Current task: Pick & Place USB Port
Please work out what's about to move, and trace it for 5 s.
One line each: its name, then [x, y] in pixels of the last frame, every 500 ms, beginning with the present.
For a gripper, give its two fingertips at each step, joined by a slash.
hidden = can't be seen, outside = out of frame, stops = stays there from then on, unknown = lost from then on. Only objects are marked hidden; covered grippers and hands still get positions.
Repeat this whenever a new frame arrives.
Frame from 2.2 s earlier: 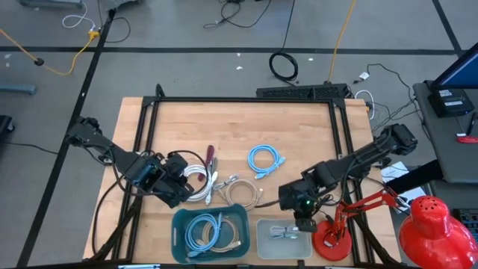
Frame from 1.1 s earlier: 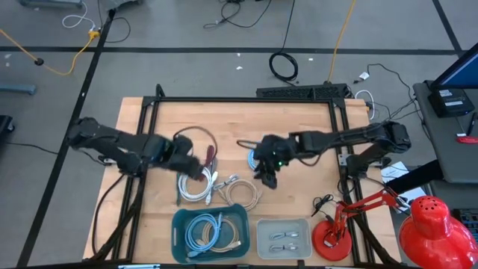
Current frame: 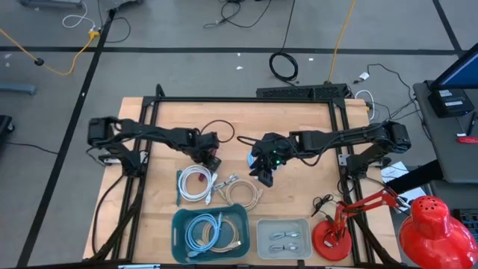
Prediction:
maroon bundled cable: [206, 162] [205, 158] [211, 152] [220, 153] [220, 157] [219, 162] [217, 163] [220, 168] [223, 170] [237, 185] [258, 207]
robot's left gripper: [206, 161]/[211, 164] [204, 161]/[205, 162] [211, 149]/[212, 150] [224, 153]/[225, 154] [226, 157]/[227, 157] [222, 157]/[222, 157] [222, 165]/[222, 166] [221, 168]/[221, 169] [227, 169]/[228, 169] [212, 178]/[211, 181] [197, 164]/[197, 167]
robot's right gripper: [250, 174]/[251, 168] [249, 175]/[250, 169] [231, 164]/[231, 159] [226, 160]/[227, 157] [222, 160]/[222, 157] [221, 163]/[221, 160] [222, 166]/[221, 162] [221, 164]/[221, 160] [221, 164]/[221, 162] [229, 178]/[229, 178] [261, 213]/[261, 213]

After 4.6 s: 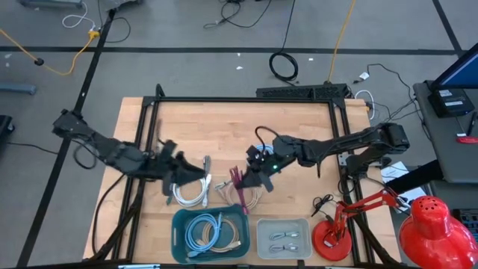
maroon bundled cable: [240, 189] [263, 212] [285, 235] [280, 234] [270, 232] [270, 232] [270, 232] [268, 232] [276, 235] stops
robot's left gripper: [206, 173]/[205, 176] [197, 164]/[197, 167] [197, 165]/[197, 168] [196, 166]/[197, 168] [190, 168]/[192, 170] [190, 168]/[192, 170] [190, 169]/[192, 171] [189, 173]/[191, 175] [189, 174]/[191, 176] [190, 167]/[192, 170] [194, 167]/[196, 169]
robot's right gripper: [235, 185]/[235, 184] [267, 219]/[267, 218] [280, 236]/[280, 236] [279, 241]/[277, 233] [269, 225]/[266, 218] [275, 225]/[274, 219] [271, 237]/[269, 231] [263, 236]/[262, 232] [275, 242]/[274, 239] [259, 207]/[259, 203] [270, 172]/[270, 165]

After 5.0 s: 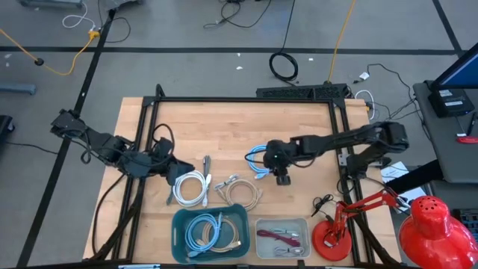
blue coiled cable: [265, 161] [271, 162] [262, 160] [254, 161] [255, 167] [253, 169] [253, 166] [252, 163] stops
robot's left gripper: [194, 167]/[196, 169] [193, 171]/[194, 173] [207, 169]/[208, 169] [232, 165]/[232, 161] [237, 180]/[240, 176] [235, 172]/[239, 169] [240, 163]/[243, 160] [242, 160]/[243, 156] [242, 159]/[242, 155] [241, 161]/[241, 157] [239, 163]/[241, 159]
robot's right gripper: [270, 172]/[270, 165] [275, 176]/[275, 173] [258, 165]/[258, 163] [255, 179]/[255, 177] [256, 185]/[256, 184] [255, 187]/[255, 185] [252, 185]/[252, 184] [252, 183]/[252, 181] [252, 181]/[252, 180] [250, 180]/[250, 178] [249, 178]/[249, 176]

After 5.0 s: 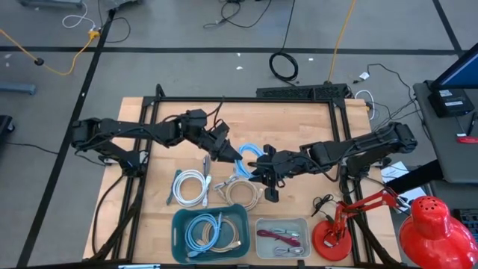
blue coiled cable: [251, 162] [247, 175] [230, 202] [216, 222] [219, 225] [219, 235] [214, 234] stops
robot's left gripper: [239, 163]/[241, 159] [239, 170]/[239, 169] [215, 202]/[216, 202] [204, 222]/[204, 223] [204, 224]/[204, 225] [208, 237]/[209, 238] [201, 227]/[205, 232] [193, 200]/[199, 203] [182, 174]/[189, 177] [175, 162]/[182, 165] [168, 171]/[176, 173]
robot's right gripper: [249, 178]/[249, 176] [248, 189]/[247, 186] [256, 203]/[246, 189] [253, 193]/[246, 179] [246, 188]/[244, 176] [246, 189]/[245, 177] [246, 189]/[245, 177] [247, 189]/[245, 177] [244, 171]/[245, 160] [245, 161]/[246, 151] [246, 163]/[247, 152]

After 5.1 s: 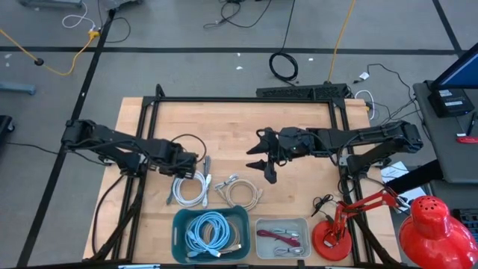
green bundled cable: [174, 188] [172, 188] [178, 193] [178, 193] [178, 193] [178, 194] [191, 184] [215, 160] [236, 150] [245, 156] [265, 187]
white coiled cable: [191, 188] [190, 188] [211, 183] [210, 188] [218, 188] stops
beige coiled cable: [241, 194] [241, 194] [252, 194] stops
small white bundled cable: [226, 182] [226, 182] [245, 170] stops
grey bundled cable: [206, 167] [205, 167] [208, 167] [212, 167] [221, 166] stops
robot's left gripper: [171, 174]/[178, 175] [175, 177]/[180, 178] [195, 177]/[196, 177] [194, 178]/[200, 179] [178, 174]/[186, 180] [172, 190]/[180, 196] [186, 187]/[187, 187] [221, 148]/[222, 148] [241, 152]/[242, 153] [247, 154]/[248, 155] [222, 153]/[221, 160]
robot's right gripper: [246, 164]/[247, 153] [247, 167]/[247, 156] [247, 167]/[247, 156] [247, 167]/[247, 156] [249, 168]/[249, 157] [249, 168]/[250, 157] [250, 169]/[250, 159] [241, 163]/[239, 155] [241, 152]/[239, 147] [242, 153]/[241, 152] [254, 180]/[253, 179]

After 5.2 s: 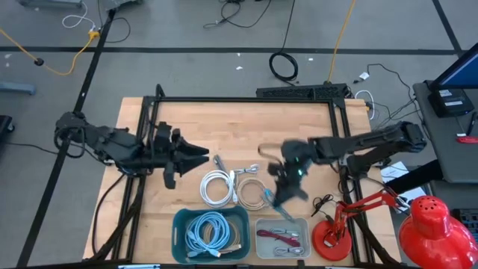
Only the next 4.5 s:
green bundled cable: [278, 205] [278, 217] [278, 230] [279, 242] stops
small white bundled cable: [246, 170] [246, 170] [246, 170] [246, 170] [246, 170] [246, 170] [246, 170] [245, 167] [252, 167] [268, 183]
robot's left gripper: [211, 150]/[211, 157] [207, 173]/[207, 180] [200, 180]/[200, 188] [200, 156]/[203, 161] [209, 155]/[215, 158] [220, 149]/[226, 151] [220, 151]/[226, 154] [219, 156]/[224, 159] [217, 153]/[222, 156] [216, 151]/[221, 155]
robot's right gripper: [273, 206]/[273, 205] [284, 232]/[284, 232] [285, 243]/[283, 235] [243, 196]/[240, 186] [252, 160]/[252, 153] [253, 168]/[253, 159] [247, 172]/[246, 163] [249, 172]/[248, 168] [254, 160]/[254, 159] [275, 187]/[275, 186]

